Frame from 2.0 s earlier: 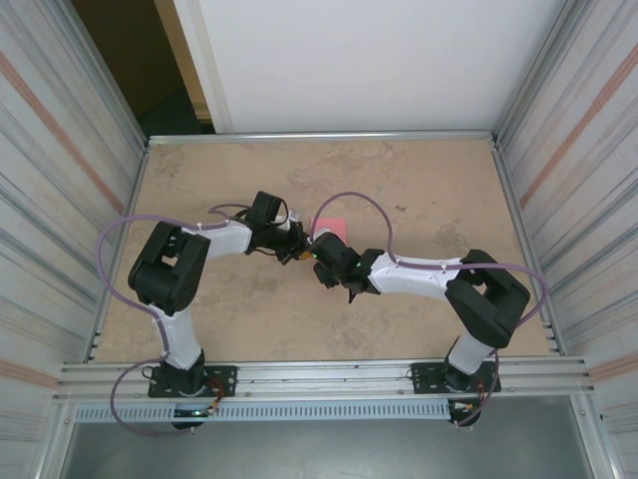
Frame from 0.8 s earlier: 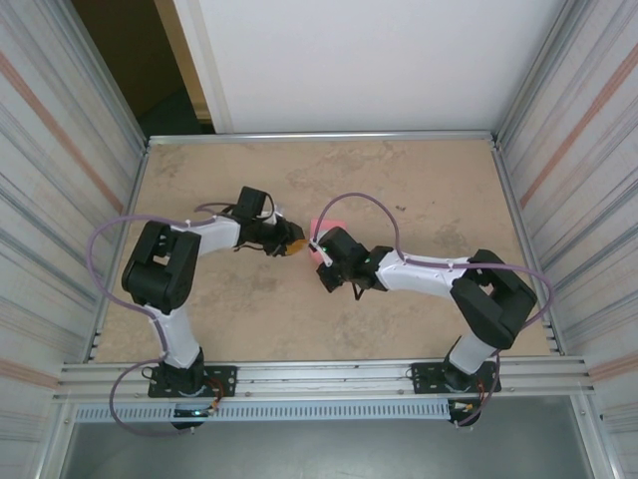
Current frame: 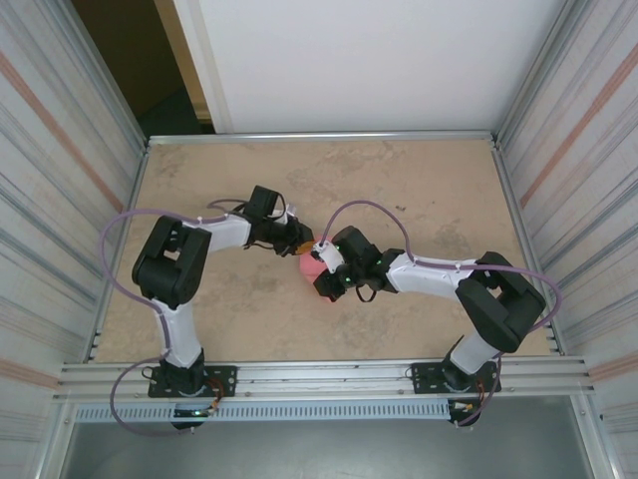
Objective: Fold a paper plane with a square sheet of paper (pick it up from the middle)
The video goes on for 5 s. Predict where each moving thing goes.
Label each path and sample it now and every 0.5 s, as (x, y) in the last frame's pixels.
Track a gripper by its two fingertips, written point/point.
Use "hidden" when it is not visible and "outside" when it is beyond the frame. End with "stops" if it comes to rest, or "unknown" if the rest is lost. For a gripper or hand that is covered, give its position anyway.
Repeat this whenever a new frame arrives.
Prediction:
robot's left gripper: (313, 246)/(316, 243) (313, 252)/(316, 250) (314, 252)/(316, 250) (316, 251)/(318, 250) (316, 251)/(318, 250) (316, 251)/(318, 250) (316, 251)/(318, 250) (316, 249)/(318, 248) (302, 246)/(307, 242) (314, 263)/(316, 261) (320, 265)/(322, 263)
robot's right gripper: (315, 286)/(315, 285) (321, 282)/(322, 281) (326, 277)/(327, 277) stops

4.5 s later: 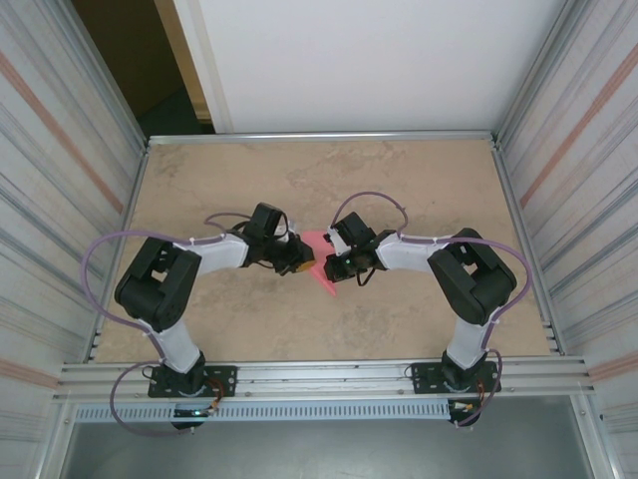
robot's right gripper: (328, 273)/(329, 273) (328, 273)/(329, 273) (328, 274)/(329, 273) (328, 274)/(329, 273) (326, 269)/(338, 268) (323, 275)/(325, 275) (318, 282)/(319, 282) (321, 280)/(321, 280) (322, 282)/(323, 282) (341, 299)/(341, 299) (326, 280)/(327, 280)

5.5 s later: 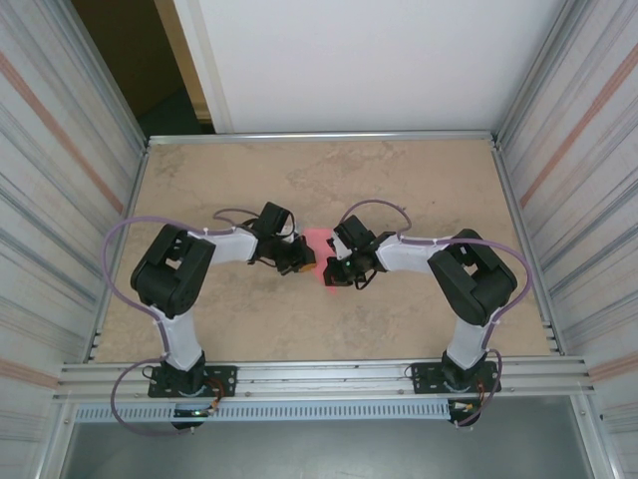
robot's left gripper: (315, 265)/(316, 264) (318, 268)/(320, 267) (317, 270)/(319, 270) (298, 254)/(300, 254) (287, 247)/(293, 243) (299, 262)/(306, 255) (303, 265)/(309, 260) (302, 266)/(307, 261) (305, 264)/(309, 261) (310, 257)/(314, 253) (309, 257)/(312, 254)
robot's right gripper: (327, 282)/(327, 282) (327, 282)/(327, 282) (327, 283)/(327, 283) (327, 282)/(327, 282) (319, 265)/(327, 266) (321, 262)/(328, 264) (327, 266)/(333, 268) stops

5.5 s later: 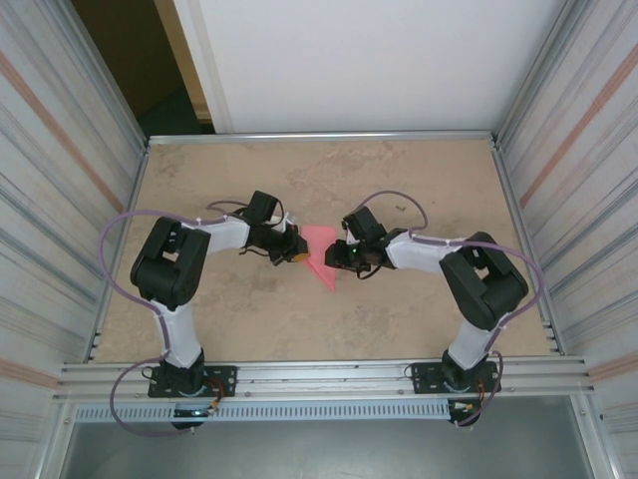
robot's left gripper: (310, 255)/(310, 255) (311, 255)/(312, 255) (312, 254)/(313, 254) (312, 254)/(313, 254) (313, 252)/(314, 251) (313, 251)/(315, 250) (301, 240)/(306, 235) (289, 251)/(295, 244) (308, 255)/(314, 248) (314, 256)/(321, 250) (313, 261)/(321, 255)
robot's right gripper: (327, 261)/(338, 263) (319, 271)/(330, 267) (320, 270)/(329, 266) (323, 271)/(331, 268) (327, 269)/(333, 267) stops

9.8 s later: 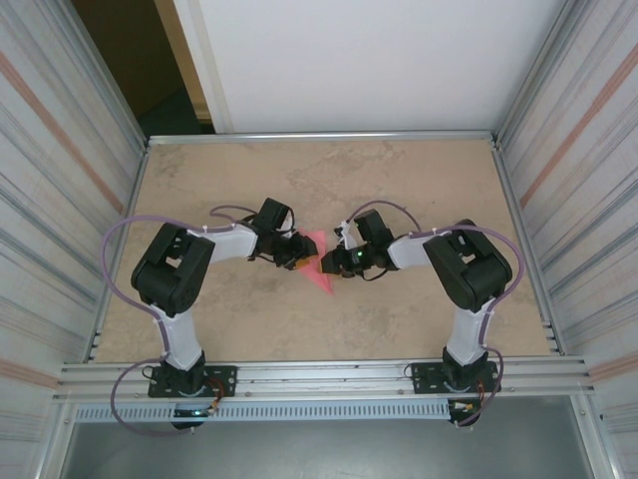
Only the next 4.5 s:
robot's left gripper: (308, 262)/(317, 257) (308, 263)/(317, 257) (308, 264)/(317, 258) (308, 264)/(317, 258) (309, 262)/(318, 256) (308, 245)/(317, 240) (317, 250)/(321, 248) stops
robot's right gripper: (319, 269)/(323, 271) (325, 266)/(332, 268) (322, 272)/(326, 272) (323, 271)/(326, 272) (323, 272)/(325, 272) (323, 272)/(325, 272) (323, 272)/(324, 273) (321, 271)/(325, 272) (324, 278)/(328, 279) (327, 280)/(329, 281)

